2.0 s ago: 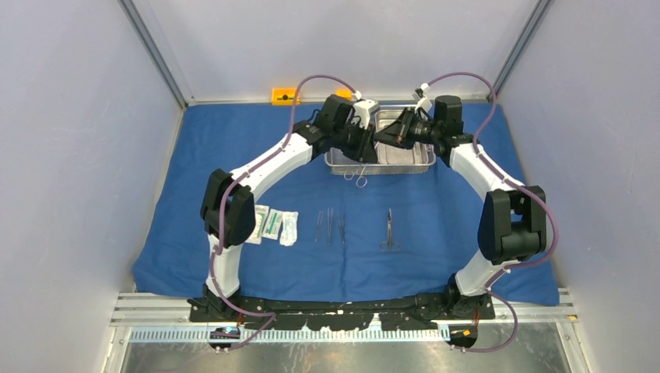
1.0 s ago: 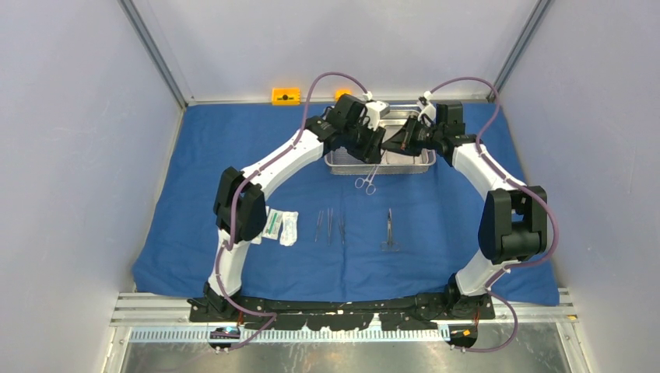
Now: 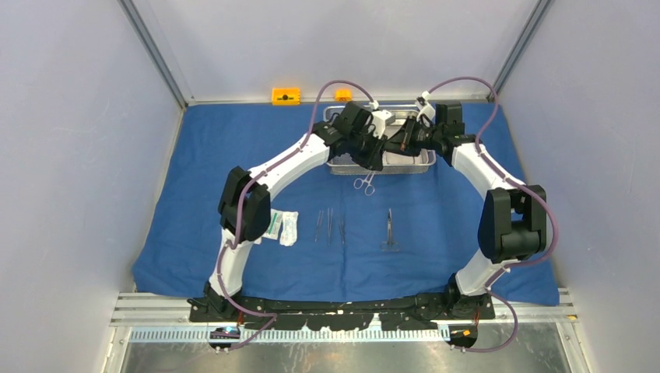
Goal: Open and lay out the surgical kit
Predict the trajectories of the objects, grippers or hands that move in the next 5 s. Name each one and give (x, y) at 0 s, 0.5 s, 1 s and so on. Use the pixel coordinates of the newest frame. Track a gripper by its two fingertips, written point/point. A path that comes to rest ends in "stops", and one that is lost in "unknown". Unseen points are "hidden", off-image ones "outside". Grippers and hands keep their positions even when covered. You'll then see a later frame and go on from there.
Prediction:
ring-handled steel forceps: (371, 172) (370, 178) (396, 214) (414, 224) (415, 225) stops
robot's left gripper: (379, 167)/(382, 169) (378, 172)/(381, 173) (399, 204)/(403, 205) (415, 215)/(418, 215) (414, 219)/(418, 219) (414, 225)/(417, 224) (414, 225)/(417, 224) (413, 225)/(417, 225) (413, 225)/(419, 224) (404, 221)/(417, 221) (392, 177)/(416, 185)
robot's right gripper: (381, 148)/(382, 148) (392, 144)/(400, 150) (438, 135)/(447, 142) (456, 148)/(465, 157) (457, 151)/(465, 159) (455, 152)/(464, 161) (455, 152)/(464, 161) (455, 153)/(463, 162) (454, 153)/(463, 162) (454, 154)/(463, 162) (425, 128)/(439, 133)

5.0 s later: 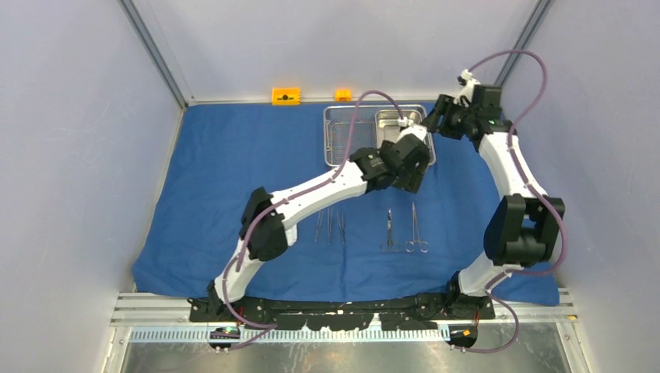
robot's left gripper: (390, 173)/(414, 181) (342, 136)/(363, 144) (328, 131)/(346, 133) (332, 134)/(350, 135) stops
robot's right gripper: (422, 126)/(436, 130) (401, 130)/(415, 130) (407, 135)/(421, 134) (399, 143)/(419, 142) (401, 141)/(420, 139) (400, 137)/(422, 134) (397, 134)/(420, 134) (400, 133)/(418, 135) (406, 137)/(421, 135) (417, 134)/(424, 132) (418, 136)/(424, 134)

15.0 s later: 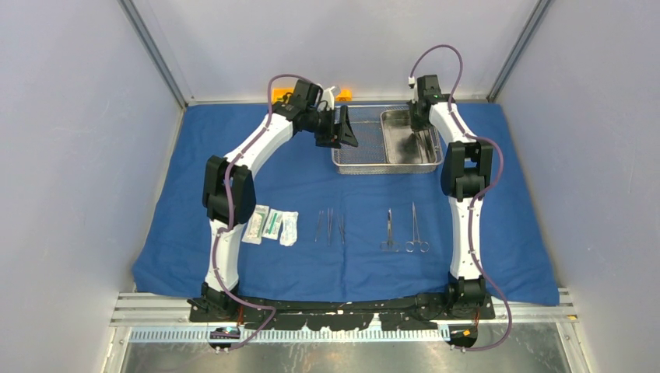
slim steel tweezers: (423, 145) (423, 145) (422, 145) (418, 142) (405, 141) (385, 148) (373, 151) (370, 151) (370, 152) (363, 166) (360, 195)
robot's left gripper: (341, 147)/(357, 144) (341, 147)/(357, 144) (341, 147)/(357, 144) (337, 140)/(356, 138) (332, 135)/(353, 133) (340, 140)/(358, 131) (351, 138)/(363, 127) (359, 141)/(366, 134) (365, 135)/(366, 134) (363, 144)/(364, 143) (365, 191)/(365, 191)
robot's right gripper: (414, 130)/(415, 130) (414, 131)/(416, 131) (413, 134)/(414, 133) (411, 133)/(411, 133) (397, 113)/(397, 113) (375, 136)/(375, 136) (369, 145)/(369, 145) (365, 146)/(365, 146) (365, 147)/(365, 147) (358, 155)/(370, 152) (377, 146)/(389, 141)

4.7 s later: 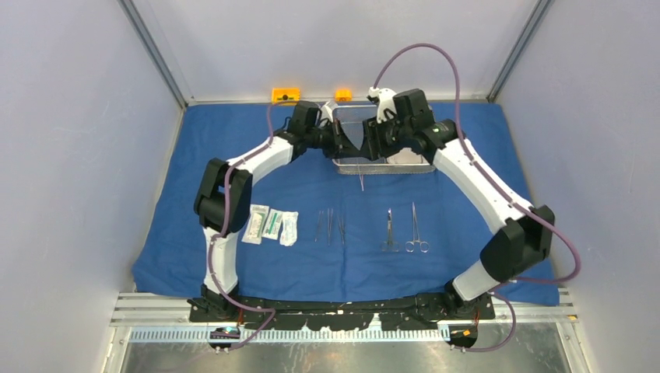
slim steel tweezers: (360, 173) (360, 207) (356, 223) stops
robot's left gripper: (360, 155)/(361, 155) (365, 203)/(365, 203) (356, 202)/(357, 202) (354, 206)/(354, 206) (353, 210)/(354, 209) (352, 209)/(358, 207) (349, 207)/(357, 206) (346, 199)/(357, 200) (338, 162)/(357, 171) (324, 140)/(343, 155) (319, 144)/(338, 159)
robot's right gripper: (361, 154)/(373, 149) (384, 151)/(396, 147) (386, 153)/(398, 150) (386, 154)/(397, 150) (387, 153)/(398, 150) (386, 154)/(398, 150) (386, 154)/(397, 150) (392, 151)/(405, 148) (401, 139)/(415, 138) (401, 144)/(410, 141) (401, 161)/(411, 155)

